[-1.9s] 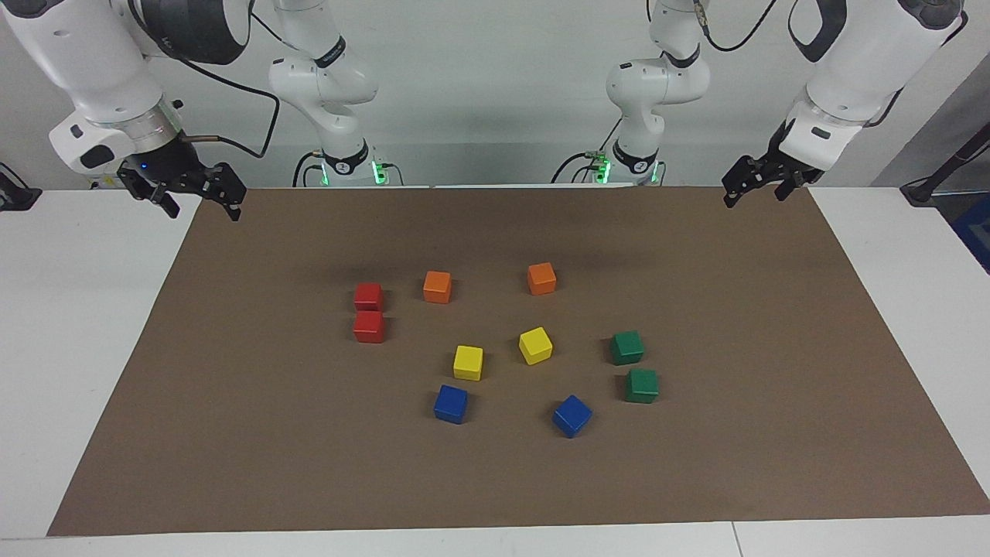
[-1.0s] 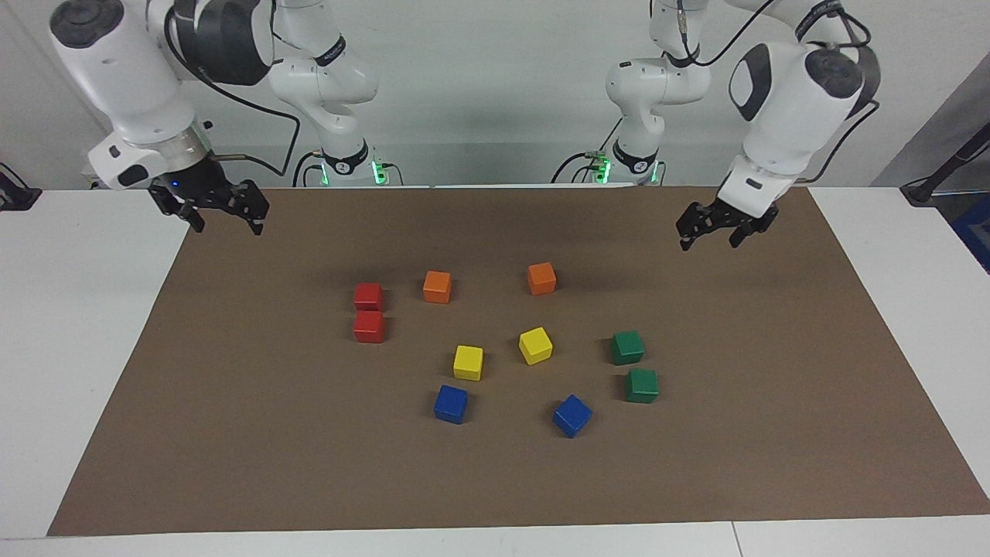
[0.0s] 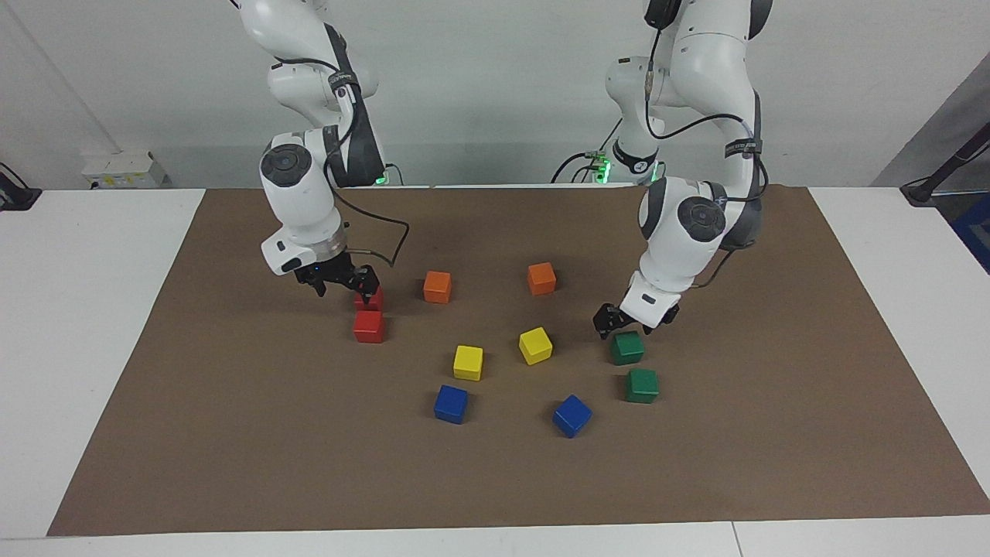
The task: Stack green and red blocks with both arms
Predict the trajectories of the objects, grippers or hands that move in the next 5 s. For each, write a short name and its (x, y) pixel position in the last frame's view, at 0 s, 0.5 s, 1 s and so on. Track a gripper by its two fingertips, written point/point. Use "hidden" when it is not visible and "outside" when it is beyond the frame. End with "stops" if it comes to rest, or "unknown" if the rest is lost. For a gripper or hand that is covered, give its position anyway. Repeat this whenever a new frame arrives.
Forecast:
red block: (368, 297) (368, 297) (368, 297) (366, 297) (296, 293) (264, 308) (256, 317) stops
green block: (626, 347) (626, 347) (626, 347) (624, 349) (668, 342) (746, 331) (773, 331) stops
robot's left gripper: (605, 338)/(645, 333) (603, 349)/(641, 343) (602, 354)/(640, 348) (608, 357)/(630, 354) (643, 351)/(666, 348) (759, 332)/(782, 329) (756, 339)/(778, 337) (751, 339)/(786, 338) (766, 332)/(811, 334) (672, 351)/(720, 354) (638, 380)/(684, 384)
robot's right gripper: (326, 295)/(367, 302) (352, 293)/(390, 302) (352, 293)/(390, 303) (360, 296)/(381, 301) (292, 287)/(316, 287) (247, 307)/(272, 305) (248, 313)/(273, 311) (243, 317)/(267, 315) (243, 321)/(269, 319) (233, 314)/(276, 310) (260, 293)/(310, 289)

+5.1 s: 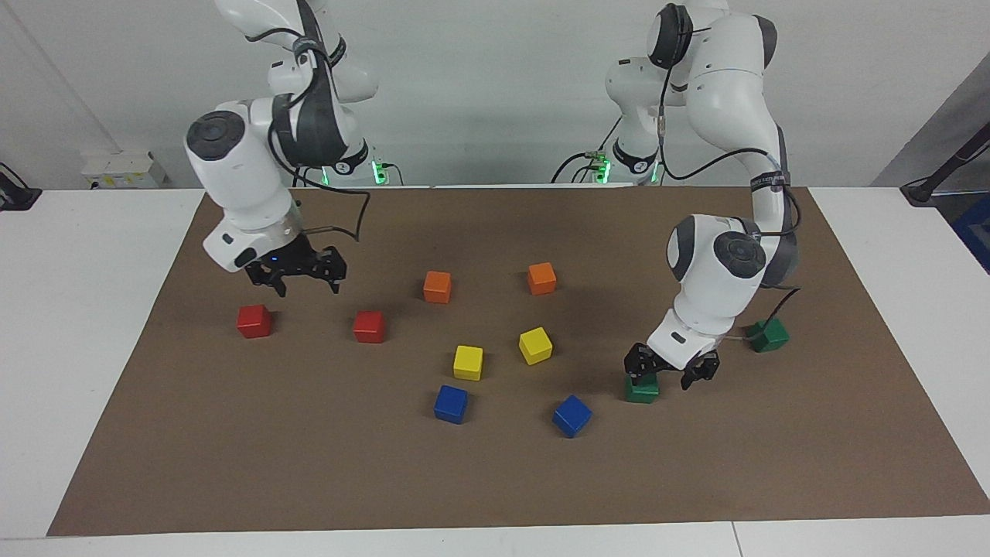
red block: (368, 326) (368, 326) (368, 326) (368, 326) (368, 326) (339, 312) (255, 292) (243, 298) stops
green block: (642, 385) (642, 386) (642, 387) (676, 376) (773, 331) (793, 321) (789, 323) (787, 328) stops
robot's left gripper: (638, 383)/(684, 386) (627, 388)/(671, 392) (625, 392)/(655, 394) (654, 386)/(680, 386) (767, 334)/(793, 332) (774, 329)/(798, 327) (771, 332)/(794, 330) (770, 334)/(796, 333) (758, 326)/(800, 326) (767, 308)/(810, 308) (793, 272)/(843, 269)
robot's right gripper: (283, 294)/(332, 290) (339, 313)/(384, 315) (335, 316)/(378, 321) (342, 319)/(384, 324) (349, 325)/(385, 330) (328, 307)/(353, 310) (231, 289)/(257, 286) (234, 299)/(261, 297) (226, 304)/(253, 301) stops

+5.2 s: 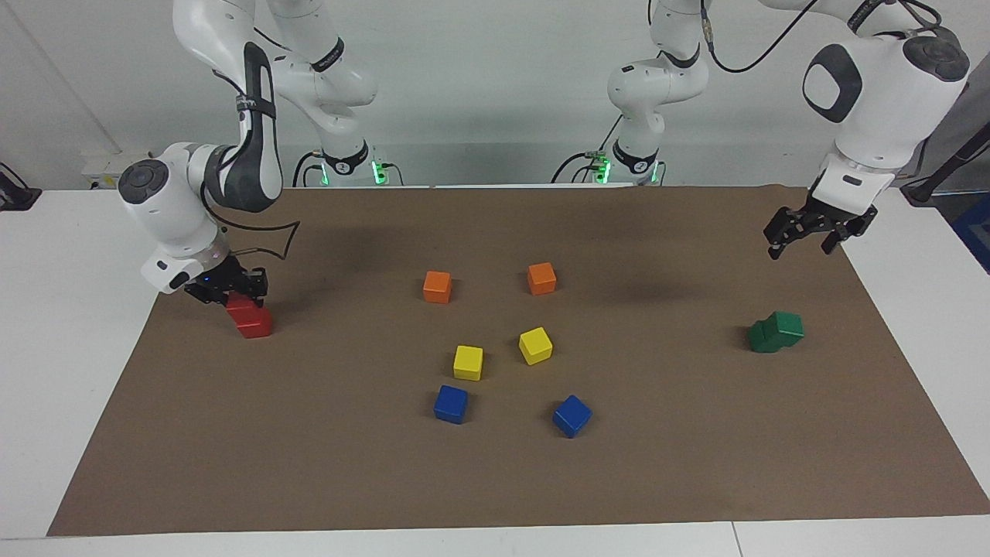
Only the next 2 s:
robot's left gripper: (777, 255)/(827, 250) (755, 230)/(804, 227) (745, 223)/(794, 220) (741, 219)/(789, 217) (738, 219)/(785, 218)
robot's right gripper: (233, 308)/(259, 305) (233, 308)/(259, 305) (221, 307)/(266, 301) (214, 295)/(260, 290) (196, 231)/(250, 225)

